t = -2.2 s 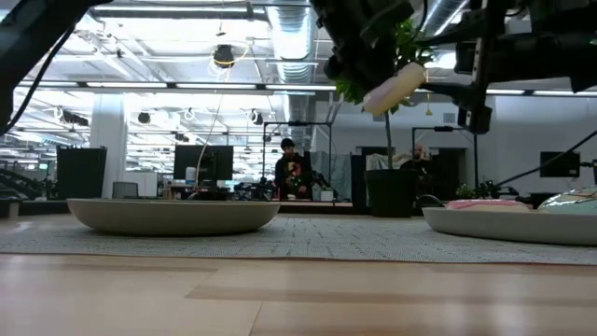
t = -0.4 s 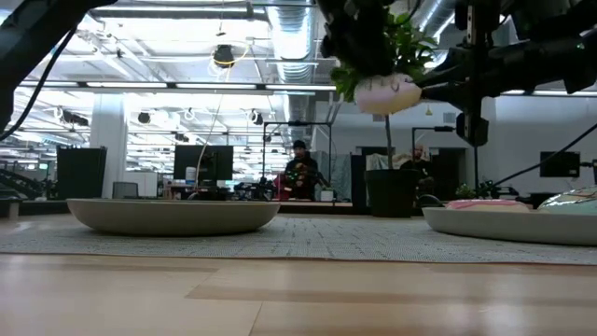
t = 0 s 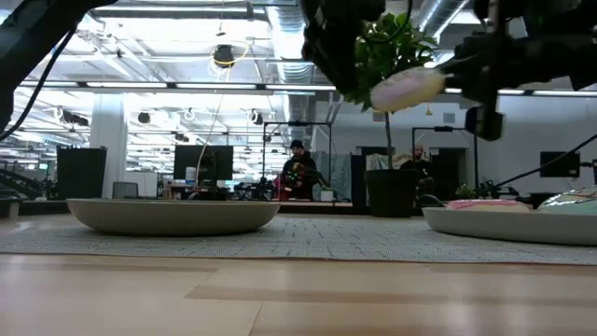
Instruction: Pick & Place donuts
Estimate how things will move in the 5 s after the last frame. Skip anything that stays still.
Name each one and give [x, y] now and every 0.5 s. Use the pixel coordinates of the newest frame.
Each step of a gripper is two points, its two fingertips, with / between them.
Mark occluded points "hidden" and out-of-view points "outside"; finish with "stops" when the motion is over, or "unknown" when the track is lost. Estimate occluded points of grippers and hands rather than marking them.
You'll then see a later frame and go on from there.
lilac donut with chocolate drizzle: [408, 89] [494, 146] [552, 187] [554, 194] [555, 194] [552, 196] [543, 198] stops
shallow white plate: [536, 226] [536, 226] [536, 226] [536, 226] [536, 226] [533, 225] [523, 224] stops
robot's left gripper: [346, 93]/[351, 90] [328, 99]/[332, 97] [335, 99]/[341, 97] [335, 99]/[341, 97] [336, 99]/[342, 96] [340, 98]/[346, 95] [339, 111]/[345, 110] [335, 125]/[339, 126] [304, 76]/[309, 71] [193, 33]/[196, 19] [164, 55]/[166, 42]
robot's right gripper: [421, 80]/[421, 83] [533, 112]/[533, 116] [561, 167]/[562, 170] [557, 174]/[558, 178] [561, 172]/[563, 179] [558, 168]/[564, 197] [528, 166]/[537, 197] [540, 138]/[549, 165] [530, 93]/[529, 122] [530, 73]/[524, 104] [532, 23]/[509, 58]

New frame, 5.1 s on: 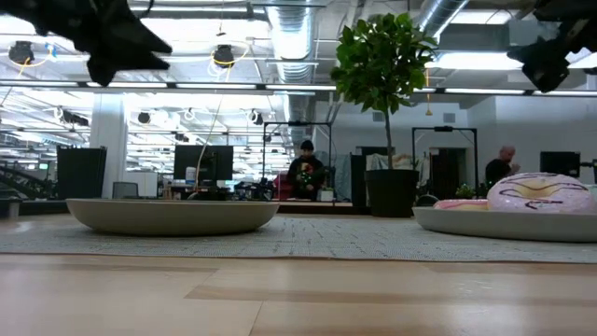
robot's left gripper: [170, 64]/[171, 52] [171, 78]/[173, 67] [156, 85]/[157, 73] [158, 95]/[159, 84] [153, 126]/[157, 120] [156, 123]/[156, 110] [157, 109]/[154, 94] [158, 108]/[153, 96] stops
robot's right gripper: [533, 22]/[509, 57] outside/[509, 22] outside/[497, 34] [532, 3]/[494, 36] [498, 54]/[476, 79] [519, 38]/[486, 64] [547, 31]/[502, 60] [545, 34]/[503, 66] stops

